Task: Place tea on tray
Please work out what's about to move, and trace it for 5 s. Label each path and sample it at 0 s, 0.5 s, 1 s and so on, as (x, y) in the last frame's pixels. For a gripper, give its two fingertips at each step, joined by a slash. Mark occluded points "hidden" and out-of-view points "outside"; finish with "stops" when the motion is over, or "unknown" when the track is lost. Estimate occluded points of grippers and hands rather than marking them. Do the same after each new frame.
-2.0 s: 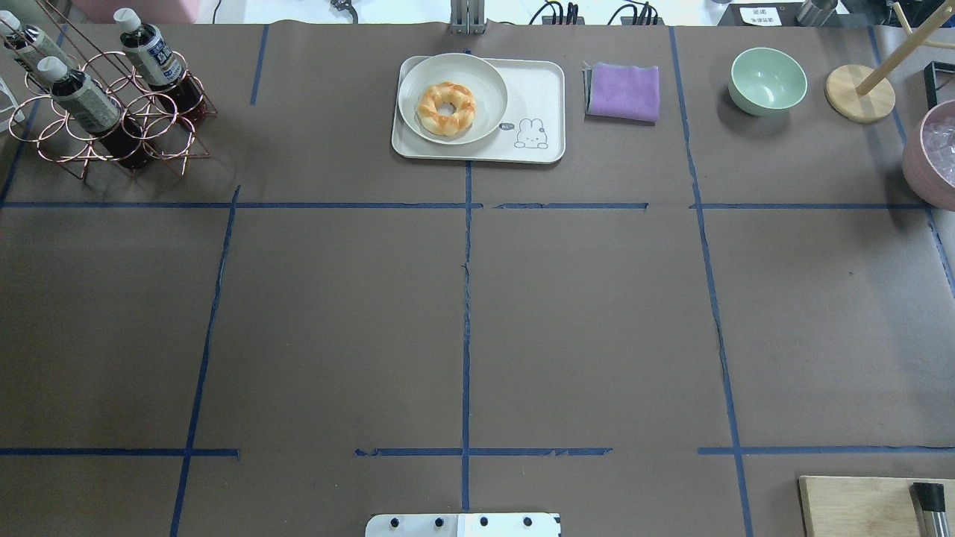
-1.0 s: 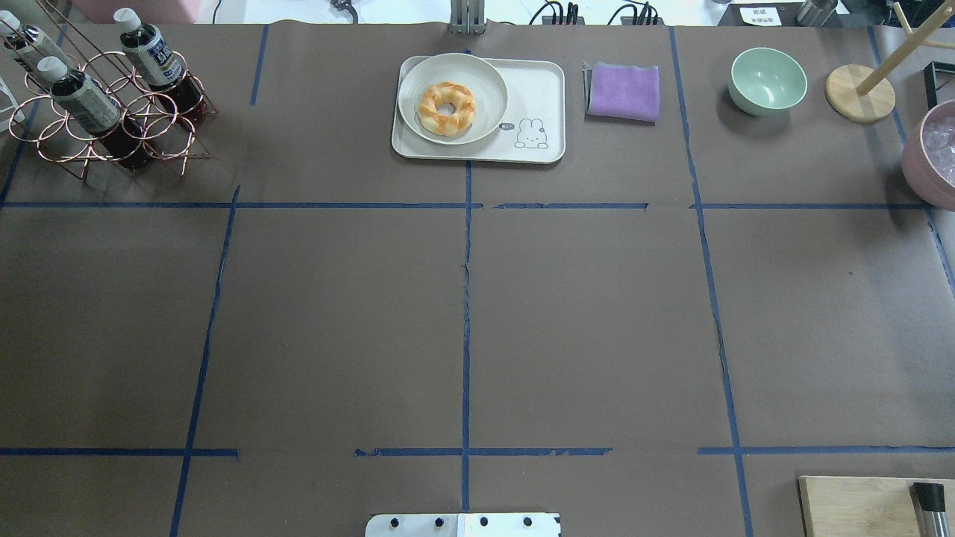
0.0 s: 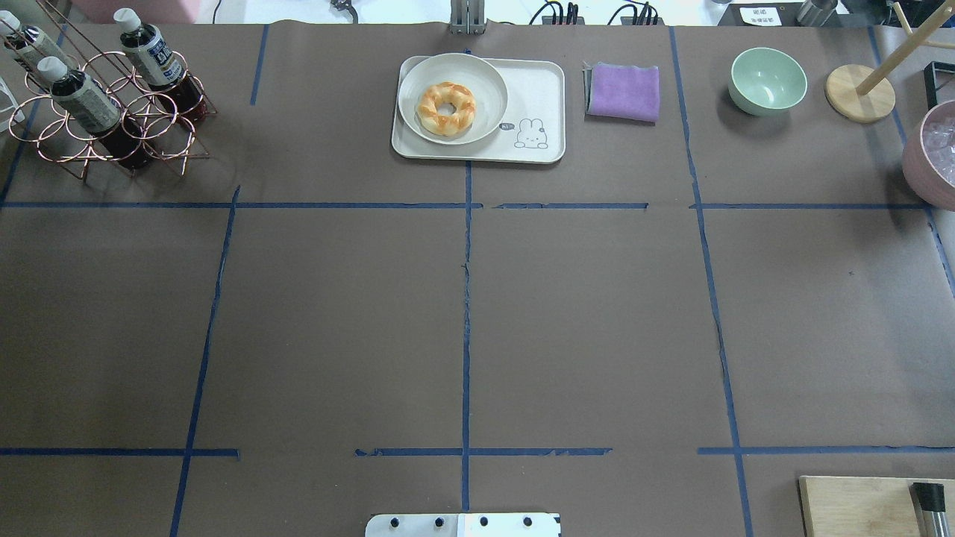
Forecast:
robot's left gripper: outside outside outside outside outside/(6, 82) outside/(57, 69) (23, 62)/(80, 65) (32, 62)/(82, 65) (43, 61)/(81, 63) stops

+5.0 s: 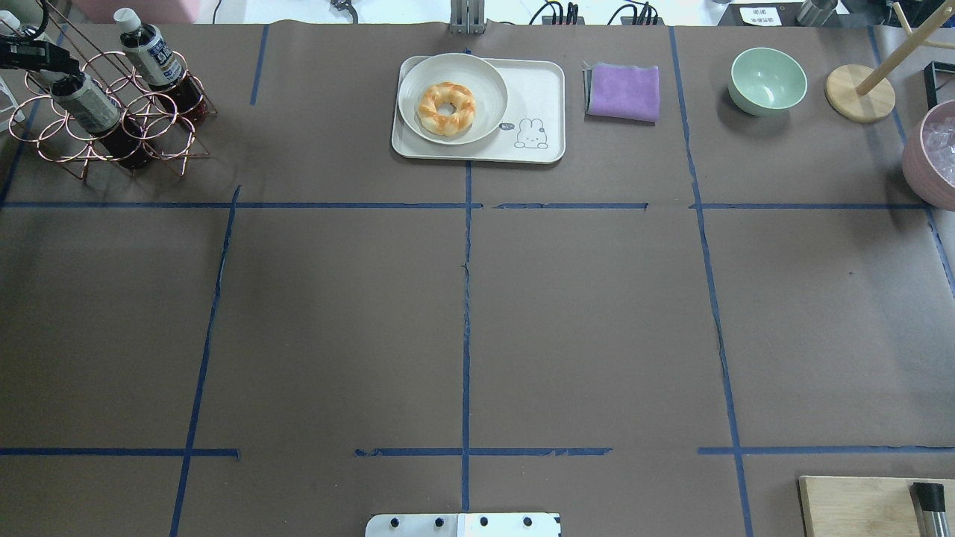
dark tea bottle with white cap: (98, 116) (98, 116) (96, 113) (80, 95) (63, 78) (50, 64) (46, 58) (55, 85) (94, 125) (192, 157) (306, 191)
robot's left gripper: (45, 64)/(78, 66) (51, 65)/(74, 66) (50, 62)/(71, 63) (26, 42)/(48, 42) (1, 14)/(24, 14) outside outside outside (20, 57)/(47, 58) (142, 91)/(169, 93) (272, 135)/(298, 135)

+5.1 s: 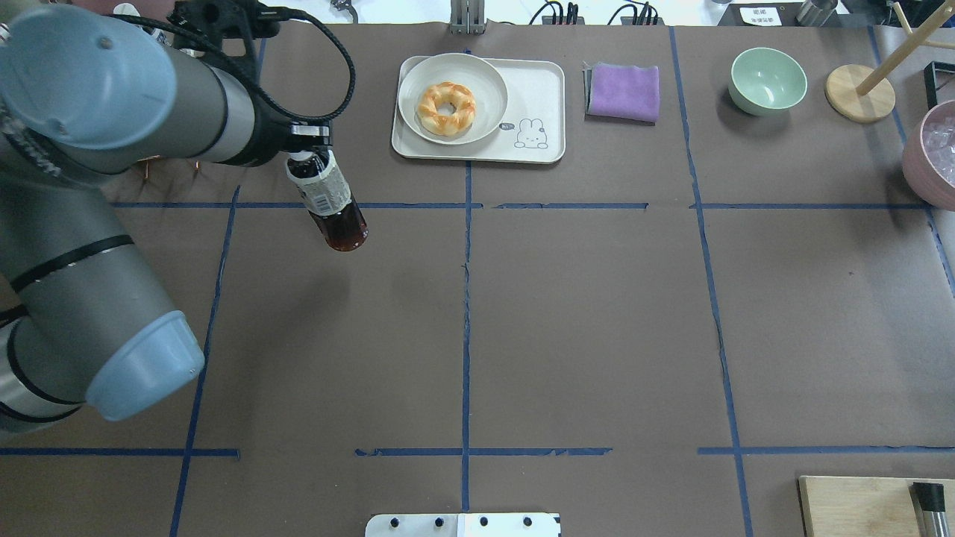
dark tea bottle with white cap: (327, 197) (378, 212) (430, 227) (450, 238) (460, 248) stops
robot's left gripper: (290, 141)/(316, 141) (369, 160)/(394, 160) (412, 178)/(437, 179) (440, 195)/(464, 195) (446, 205)/(470, 206) (426, 205)/(485, 207) (423, 198)/(491, 201) (389, 154)/(459, 155) (280, 126)/(350, 134) (173, 157)/(247, 167) (95, 172)/(170, 184)
robot's right gripper: outside outside outside outside outside outside outside outside (907, 116)/outside (813, 109)/(875, 118) (684, 127)/(748, 140)

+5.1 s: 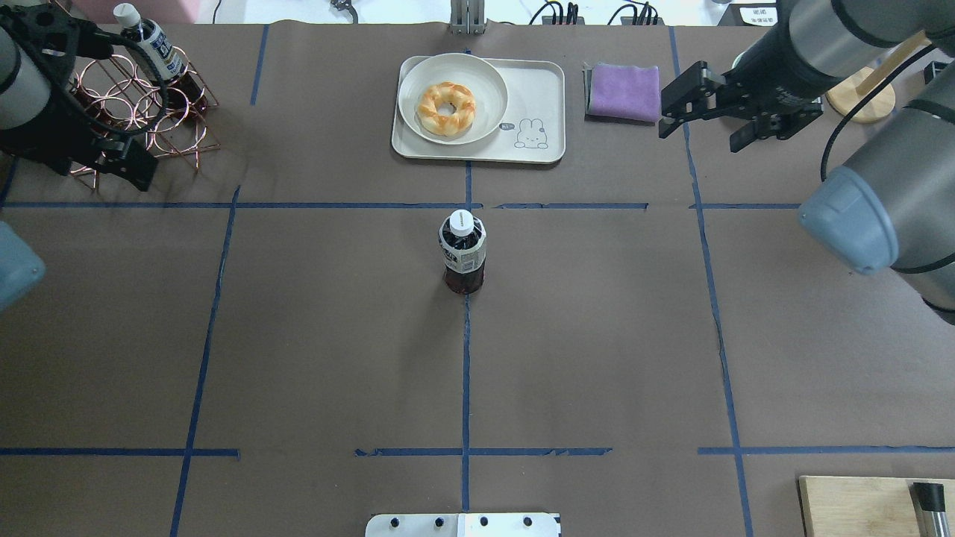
dark tea bottle with white cap: (464, 252) (464, 252) (464, 252) (464, 252) (464, 252) (464, 252) (464, 252) (464, 252) (467, 235) (488, 188) (518, 130)
robot's left gripper: (76, 169)/(150, 183) outside/(40, 181) outside outside outside outside outside stops
robot's right gripper: (665, 132)/(731, 145) (575, 162)/(643, 172) (490, 183)/(561, 189) (430, 191)/(501, 196) (424, 219)/(492, 221) (436, 225)/(491, 227) (449, 228)/(480, 228) (453, 225)/(478, 225) (453, 215)/(478, 215) (476, 163)/(501, 164) (506, 85)/(531, 86)

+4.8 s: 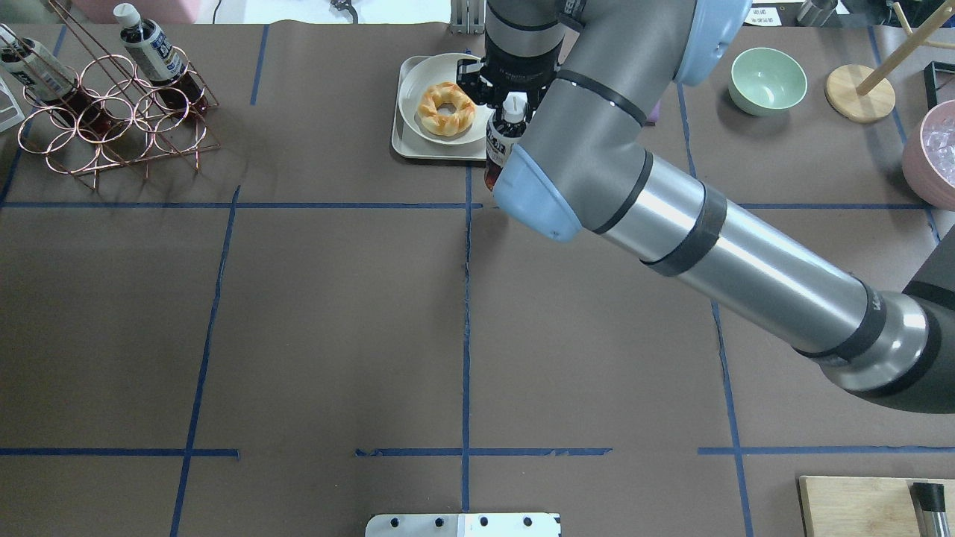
dark tea bottle with white cap: (509, 145) (533, 105) (552, 74) (546, 69) (541, 67) (536, 68) (528, 70) stops
robot's right gripper: (500, 115)/(525, 116) (523, 42)/(547, 43) (548, 31)/(571, 31) (543, 26)/(565, 26) (539, 26)/(560, 26) (535, 26)/(557, 26) (525, 29)/(558, 29) (507, 16)/(566, 16) outside/(620, 3) (722, 46)/(785, 39) (922, 126)/outside

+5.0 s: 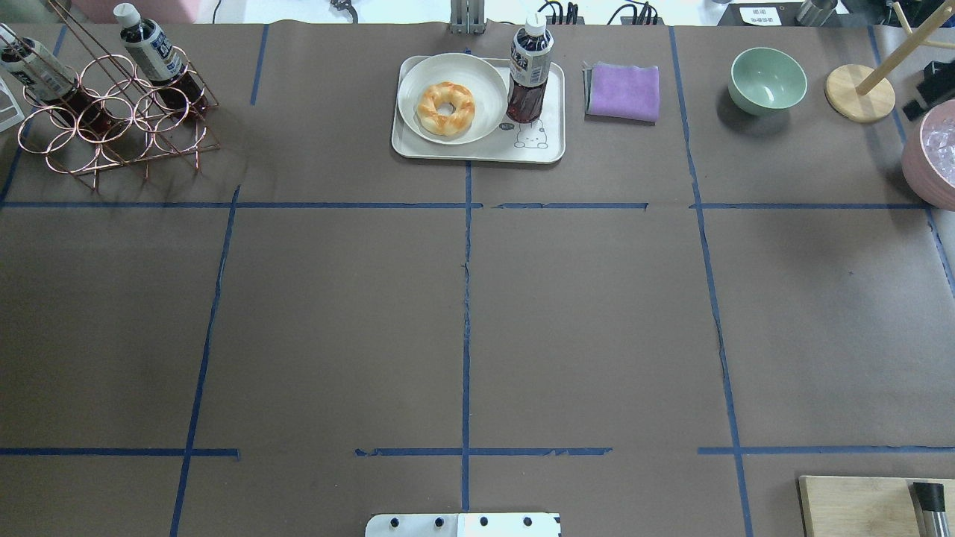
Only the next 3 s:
robot's right gripper: (905, 115)/outside outside outside outside outside outside outside

